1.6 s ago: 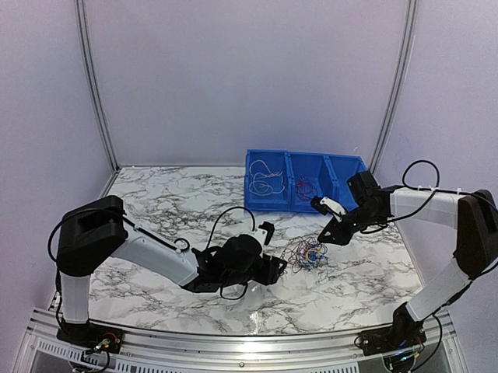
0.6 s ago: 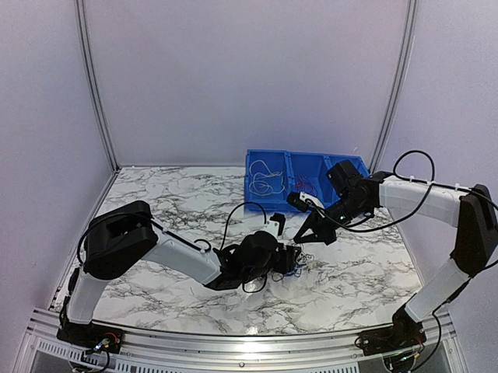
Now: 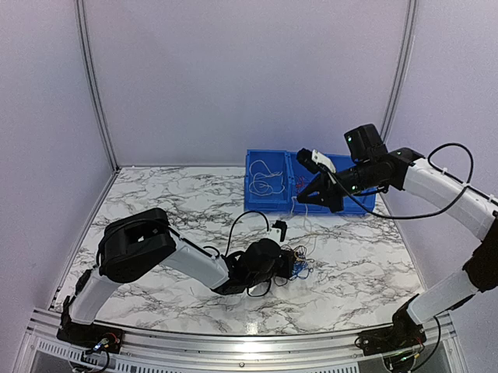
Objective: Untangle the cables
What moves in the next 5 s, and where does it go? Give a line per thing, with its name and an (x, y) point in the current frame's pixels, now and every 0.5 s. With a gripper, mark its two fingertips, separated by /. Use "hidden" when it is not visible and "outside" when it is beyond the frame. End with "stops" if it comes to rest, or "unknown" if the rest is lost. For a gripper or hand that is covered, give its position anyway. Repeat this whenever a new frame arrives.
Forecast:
pale yellow cable: (303, 230) (301, 220) (298, 210) (296, 201) (280, 207) (278, 187) (266, 165) (273, 135) (279, 151) (270, 176) (265, 188)
long red cable: (286, 267) (282, 267) (278, 267) (273, 267) stops
robot's left gripper: (291, 254)/(296, 255) (292, 256)/(294, 256) (279, 257)/(291, 260) (249, 223)/(266, 227) (263, 204)/(282, 210) (270, 213)/(278, 214) (260, 231)/(269, 232) (218, 252)/(231, 254) (205, 260)/(218, 262) (200, 260)/(214, 262) (199, 261)/(214, 263)
robot's right gripper: (298, 201)/(298, 201) (310, 106)/(310, 106) (313, 97)/(313, 97) (300, 178)/(300, 177) (285, 192)/(285, 192) (284, 157)/(284, 157) (287, 112)/(287, 112) (281, 93)/(281, 93) (274, 113)/(274, 113) (273, 133)/(273, 133) (269, 155)/(276, 150)

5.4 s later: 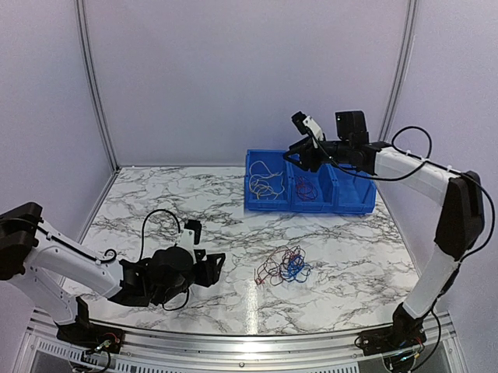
long red cable: (273, 267) (273, 267) (273, 267) (273, 267) (275, 266) (273, 264) (265, 262) (238, 236) (184, 187) (143, 155) (88, 161)
blue cable: (295, 267) (295, 267) (295, 267) (295, 267) (295, 267) (293, 268) (288, 269) (284, 268) (282, 266) (281, 265) (284, 259)
robot's left gripper: (205, 253)/(224, 257) (208, 244)/(231, 249) (237, 254)/(256, 260) (255, 256)/(268, 260) (262, 270)/(264, 270) (260, 249)/(260, 249) (248, 255)/(249, 255) (213, 215)/(214, 215) (103, 111)/(103, 110) (20, 65)/(21, 65) outside
robot's right gripper: (284, 157)/(290, 150) (301, 199)/(305, 188) (307, 248)/(309, 236) (304, 267)/(305, 255) (304, 271)/(304, 259) (276, 249)/(278, 232) (274, 269)/(274, 252) (272, 264)/(272, 262) (272, 264)/(272, 263) (270, 263)/(270, 262) (271, 262)/(271, 256)

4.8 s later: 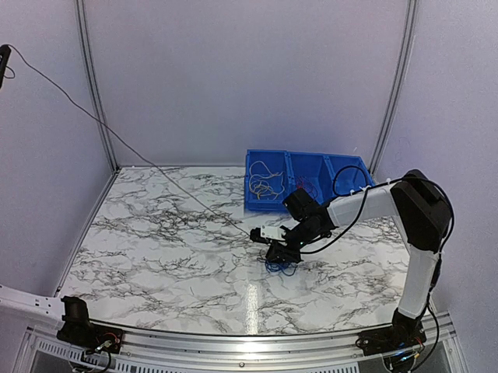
long red cable: (132, 149) (38, 174) (69, 199) (134, 224) (191, 245) (197, 243) (195, 240) (197, 230) (212, 230) (255, 205) (276, 161)
blue cable: (279, 264) (289, 254) (295, 252) (300, 252) stops
dark red cable: (280, 257) (290, 247) (295, 245) (299, 244) stops
robot's left gripper: (11, 49)/(11, 48) outside (42, 67)/(43, 67) (125, 141)/(126, 141) (192, 200)/(193, 200) (196, 199)/(197, 199) (194, 199)/(194, 199) (183, 209)/(184, 209) (202, 221)/(203, 222) (184, 242)/(189, 244) (173, 234)/(192, 239)
robot's right gripper: (270, 263)/(270, 259) (280, 253)/(281, 247) (286, 249)/(287, 243) (292, 221)/(294, 210) (260, 217)/(261, 199) (225, 232)/(226, 215) (204, 223)/(205, 218) (212, 199)/(212, 198) (225, 200)/(225, 200) (272, 122)/(272, 122) (298, 81)/(298, 81)

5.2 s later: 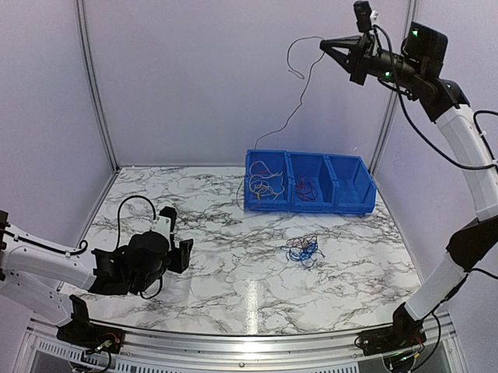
long red cable: (277, 131) (322, 114) (319, 131) (313, 155) (308, 182) (307, 187) stops
blue cable: (303, 252) (303, 252) (303, 252) (303, 252) (303, 252) (303, 252) (303, 252) (303, 252) (303, 252) (300, 255) (287, 263)
dark red cable: (303, 244) (303, 244) (303, 244) (303, 244) (303, 244) (303, 244) (303, 244) (303, 244) (302, 244) (297, 247) (279, 262)
robot's left gripper: (173, 237)/(192, 242) (174, 241)/(193, 246) (173, 242)/(193, 247) (180, 241)/(200, 246) (217, 183)/(240, 189) (222, 199)/(239, 201) (237, 231)/(247, 236) (234, 226)/(247, 233) (226, 213)/(241, 220) (223, 211)/(238, 218) (223, 216)/(238, 223)
robot's right gripper: (321, 46)/(321, 46) (341, 37)/(341, 37) (335, 65)/(335, 65) (329, 111)/(330, 111) (314, 157)/(319, 156) (325, 156)/(334, 152) (312, 220)/(315, 212) (311, 243)/(313, 233) (312, 244)/(313, 235) (310, 243)/(310, 243) (285, 240)/(285, 240)

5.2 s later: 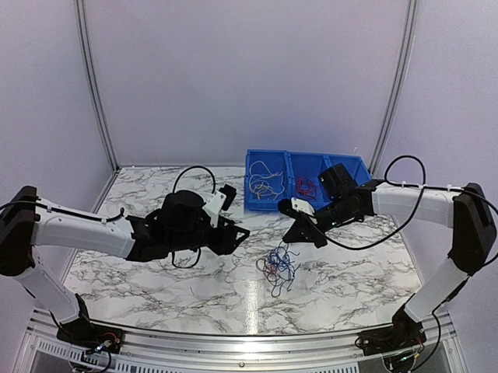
blue cable: (281, 267) (282, 267) (283, 266) (285, 264) (285, 263) (288, 253) (289, 227) (286, 222) (273, 256) (266, 265) (265, 265)
dark red cable: (271, 269) (274, 269) (275, 267) (277, 265) (278, 266) (279, 265) (279, 260) (270, 262) (249, 268) (249, 273) (249, 273)
robot's left gripper: (233, 225)/(248, 234) (259, 242)/(274, 249) (271, 236)/(285, 241) (266, 239)/(279, 244) (275, 238)/(287, 241) (278, 242)/(284, 243) (277, 245)/(281, 245) (268, 250)/(270, 250) (248, 251)/(248, 251) (250, 260)/(251, 260) (251, 259)/(252, 259)
robot's right gripper: (284, 241)/(284, 241) (283, 243)/(283, 243) (286, 240)/(286, 240) (289, 237)/(289, 237) (287, 237)/(287, 237) (284, 199)/(284, 199) (308, 121)/(308, 121) (333, 98)/(333, 98) (345, 219)/(346, 215) (304, 253)/(305, 232) (259, 253)/(258, 236)

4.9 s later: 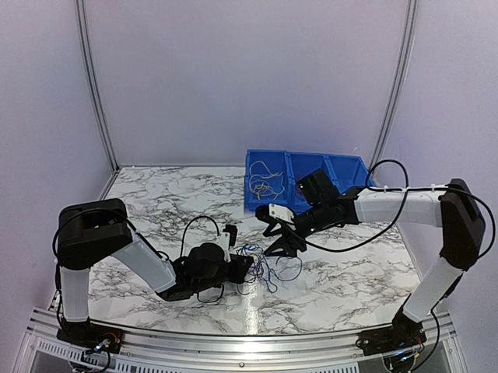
blue cable: (265, 265) (265, 263) (265, 263) (266, 264) (267, 266) (267, 268) (267, 267) (272, 256) (272, 268) (267, 268) (266, 266)
dark red cable: (249, 273) (249, 273) (249, 273) (250, 273) (249, 274) (250, 274) (250, 274) (258, 264) (252, 267) (245, 272) (245, 272)
robot's left gripper: (251, 259)/(252, 259) (251, 259)/(251, 259) (249, 259)/(250, 259) (241, 253)/(253, 255) (254, 237)/(260, 239) (249, 242)/(260, 247) (253, 244)/(261, 248) (264, 238)/(264, 238) (253, 252)/(254, 252) (242, 255)/(242, 255) (245, 249)/(245, 249)
robot's right gripper: (265, 254)/(265, 236) (254, 251)/(254, 240) (258, 248)/(259, 244) (263, 245)/(263, 245) (263, 247)/(263, 247) (266, 247)/(266, 247) (267, 246)/(267, 246) (275, 216)/(275, 216) (301, 164)/(301, 164) (291, 228)/(292, 213) (259, 250)/(259, 240)

